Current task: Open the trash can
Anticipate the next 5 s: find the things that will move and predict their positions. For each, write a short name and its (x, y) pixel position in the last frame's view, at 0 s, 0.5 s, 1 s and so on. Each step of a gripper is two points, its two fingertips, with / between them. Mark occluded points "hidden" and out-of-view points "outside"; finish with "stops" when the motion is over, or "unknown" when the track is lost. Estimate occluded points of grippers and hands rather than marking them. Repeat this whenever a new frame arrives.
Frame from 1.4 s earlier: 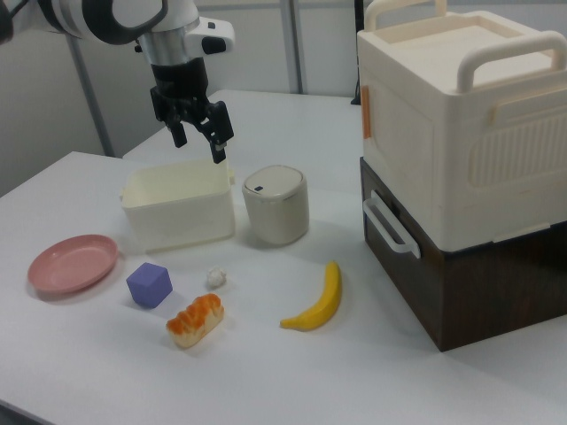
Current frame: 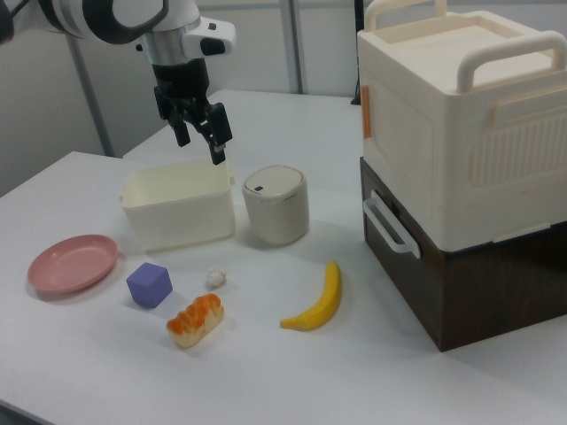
gripper: (220, 160)/(187, 144) (223, 159)/(191, 144) (226, 160)/(193, 147) (225, 159)/(192, 149) (227, 159)/(192, 150) (216, 176)/(201, 173) (228, 186)/(228, 186) (254, 179)/(254, 179) (264, 186)/(264, 186) (265, 182)/(265, 181) (262, 180)/(262, 180)

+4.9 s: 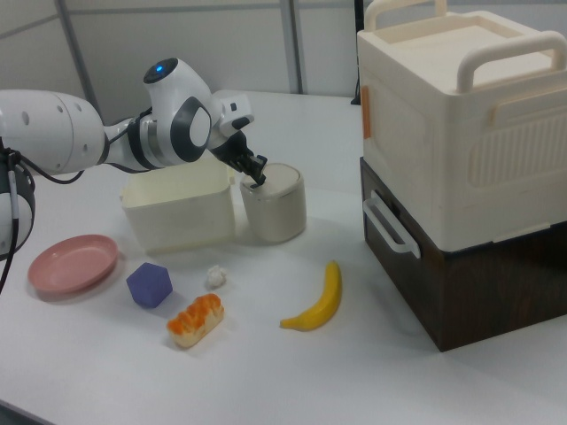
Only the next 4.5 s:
gripper: (262, 180)/(262, 180) (269, 168)/(269, 168) (271, 135)/(270, 135) (225, 118)/(225, 118) (193, 142)/(193, 142) (187, 155)/(187, 155) (198, 151)/(170, 145) (204, 150)/(162, 141) stops

